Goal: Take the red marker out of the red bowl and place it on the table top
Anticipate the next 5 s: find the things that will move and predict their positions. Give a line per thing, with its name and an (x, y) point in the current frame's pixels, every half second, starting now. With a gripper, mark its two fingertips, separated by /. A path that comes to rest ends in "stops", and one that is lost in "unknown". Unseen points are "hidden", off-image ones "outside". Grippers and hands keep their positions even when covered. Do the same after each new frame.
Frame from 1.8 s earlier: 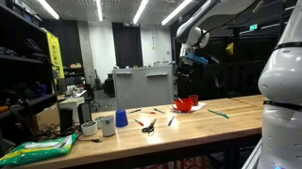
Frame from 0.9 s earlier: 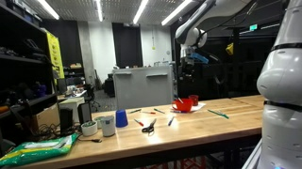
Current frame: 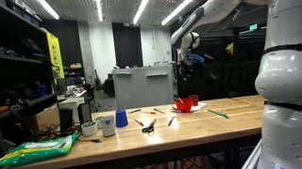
gripper: (192, 85)/(187, 85) (192, 85)/(186, 85) (187, 90)/(181, 91) (184, 92)/(178, 93) (184, 95)/(178, 95) (183, 98)/(176, 98) (182, 99)/(176, 99) (182, 100)/(176, 100) (182, 101)/(176, 100) (182, 101)/(176, 101) (185, 101)/(178, 101)

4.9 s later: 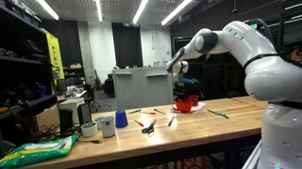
red-capped marker: (183, 103) (183, 103) (183, 103) (183, 101) (183, 95) (187, 87) (198, 90) (211, 102) (217, 111) (218, 115) (218, 119)
gripper: (184, 101)/(178, 101) (184, 103)/(180, 103) (182, 102)/(181, 102) (181, 100)/(180, 100) (180, 92)/(179, 92) (185, 85)/(184, 84) (197, 88)/(196, 88) (210, 101)/(208, 101) (218, 112)/(216, 112) (217, 114)/(216, 113) (213, 110)/(208, 109)

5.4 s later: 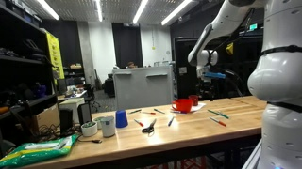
gripper: (211, 102)/(203, 102) (213, 94)/(206, 96) (213, 93)/(204, 95) (213, 101)/(203, 104) (229, 109)/(217, 112) (233, 109)/(222, 111) (225, 115)/(222, 116) (221, 115)/(221, 115) (222, 115)/(222, 115) (224, 116)/(224, 116) (225, 112)/(225, 112)

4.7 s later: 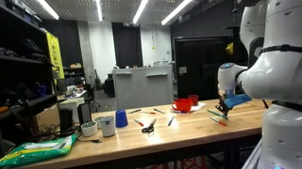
gripper: (225, 115)/(225, 115) (223, 113)/(223, 113) (222, 119)/(222, 119) (226, 122)/(226, 122) (227, 125)/(227, 125) (221, 125)/(221, 125) (208, 124)/(208, 124) (205, 122)/(205, 122) (204, 120)/(204, 120) (208, 122)/(205, 123) (209, 118)/(201, 121)

